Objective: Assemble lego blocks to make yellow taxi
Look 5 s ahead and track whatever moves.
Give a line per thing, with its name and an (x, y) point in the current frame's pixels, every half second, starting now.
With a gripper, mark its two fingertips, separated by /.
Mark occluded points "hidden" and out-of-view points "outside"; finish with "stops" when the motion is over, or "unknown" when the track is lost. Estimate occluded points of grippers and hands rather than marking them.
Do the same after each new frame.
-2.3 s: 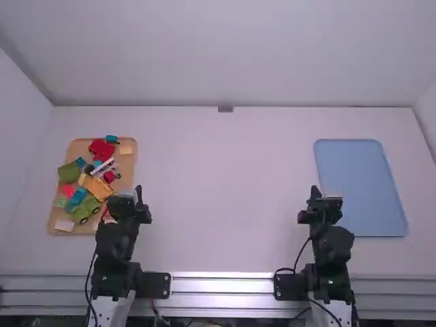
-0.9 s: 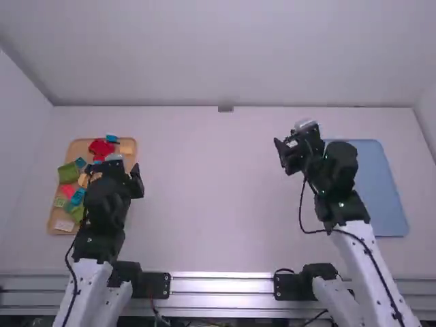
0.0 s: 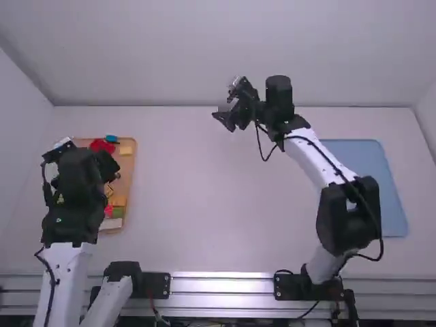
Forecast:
yellow lego car base with wheels: (99, 189) (99, 189) (99, 189) (99, 189) (99, 189) (99, 189) (118, 189) (163, 187) (208, 185) (220, 195) (220, 196)
robot's left gripper: (70, 172)/(100, 152) (65, 165)/(93, 145) (77, 171)/(104, 153) (73, 191)/(97, 170) (89, 196)/(108, 181) (95, 198)/(110, 186) (98, 198)/(110, 188) (112, 173)/(127, 169) (197, 181)/(202, 194) (213, 187)/(214, 202) (213, 183)/(214, 208)
robot's right gripper: (214, 113)/(229, 92) (205, 128)/(213, 105) (198, 147)/(202, 122) (188, 146)/(188, 117) (184, 147)/(184, 118) (182, 145)/(182, 116) (182, 145)/(182, 116) (195, 135)/(197, 108) (213, 128)/(213, 99) (225, 128)/(222, 98) (221, 130)/(218, 100)

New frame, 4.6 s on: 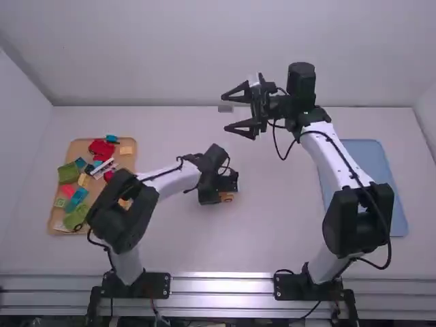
robot's left gripper: (214, 187)/(215, 201) (211, 182)/(214, 207) (192, 158)/(205, 182) (113, 156)/(148, 155) (62, 176)/(91, 151) (78, 139)/(107, 123) (104, 136)/(129, 123) (120, 156)/(134, 138) (128, 153)/(135, 131) (126, 156)/(129, 139) (127, 153)/(128, 148)
robot's right gripper: (225, 128)/(222, 98) (217, 128)/(216, 99) (209, 120)/(213, 91) (200, 118)/(208, 90) (191, 125)/(198, 95) (191, 125)/(198, 95) (192, 126)/(200, 97) (194, 126)/(203, 98) (198, 125)/(208, 98) stops

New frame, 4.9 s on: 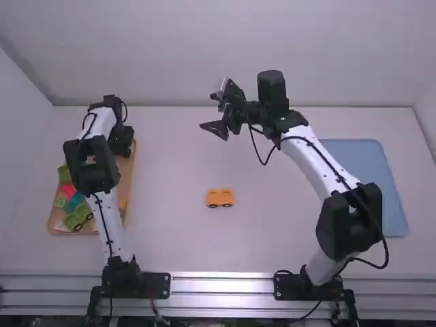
robot's left gripper: (127, 156)/(129, 144) (123, 161)/(124, 156) (126, 155)/(129, 151) (147, 154)/(154, 150) (178, 182)/(183, 186) (186, 187)/(186, 197) (187, 184)/(184, 208) (186, 166)/(188, 191) (189, 177)/(193, 202) (186, 180)/(190, 203) (188, 184)/(190, 203)
robot's right gripper: (201, 125)/(211, 97) (201, 125)/(211, 97) (201, 124)/(211, 97) (215, 120)/(225, 95) (224, 125)/(227, 99) (224, 126)/(226, 100) (222, 127)/(224, 101) (223, 126)/(226, 99) (226, 134)/(228, 109) (240, 178)/(235, 149) (240, 192)/(238, 163)

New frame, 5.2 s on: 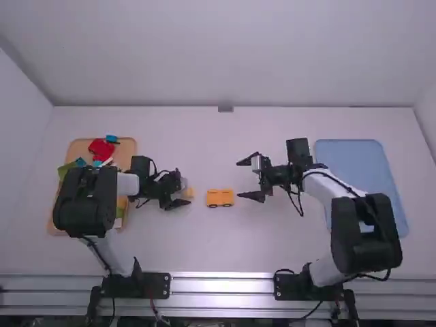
small yellow lego brick: (188, 193) (188, 193) (190, 192) (203, 192) (213, 193) (213, 194) stops
robot's left gripper: (188, 184)/(190, 202) (189, 191)/(190, 200) (190, 191)/(190, 197) (206, 188)/(206, 196) (214, 190)/(214, 197) (213, 192)/(214, 199) (213, 192)/(214, 199) (213, 195)/(213, 202) (213, 192)/(213, 199) (206, 194)/(206, 201) (211, 197)/(211, 204)
robot's right gripper: (237, 194)/(237, 164) (235, 189)/(240, 162) (232, 200)/(236, 174) (222, 207)/(223, 183) (220, 209)/(221, 187) (221, 204)/(221, 190) (221, 205)/(221, 191) stops

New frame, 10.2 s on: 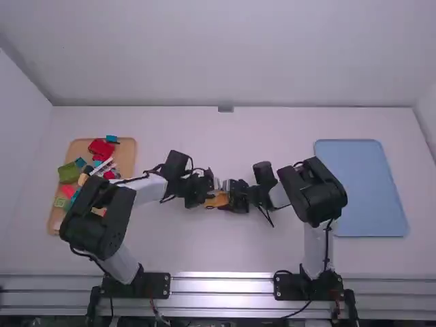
robot's left gripper: (213, 198)/(213, 198) (213, 196)/(213, 196) (198, 155)/(208, 181) (177, 153)/(198, 171) (140, 154)/(171, 153) (94, 173)/(125, 155) (70, 199)/(95, 173) (40, 210)/(62, 180) (35, 182)/(62, 163) (63, 176)/(79, 172) (73, 181)/(87, 180)
robot's right gripper: (219, 206)/(220, 192) (219, 205)/(220, 191) (219, 208)/(222, 183) (230, 191)/(236, 163) (225, 177)/(234, 147) (213, 165)/(221, 136) (209, 155)/(213, 125) (209, 155)/(212, 125) (209, 153)/(213, 123) (209, 152)/(213, 122) (211, 150)/(216, 120)

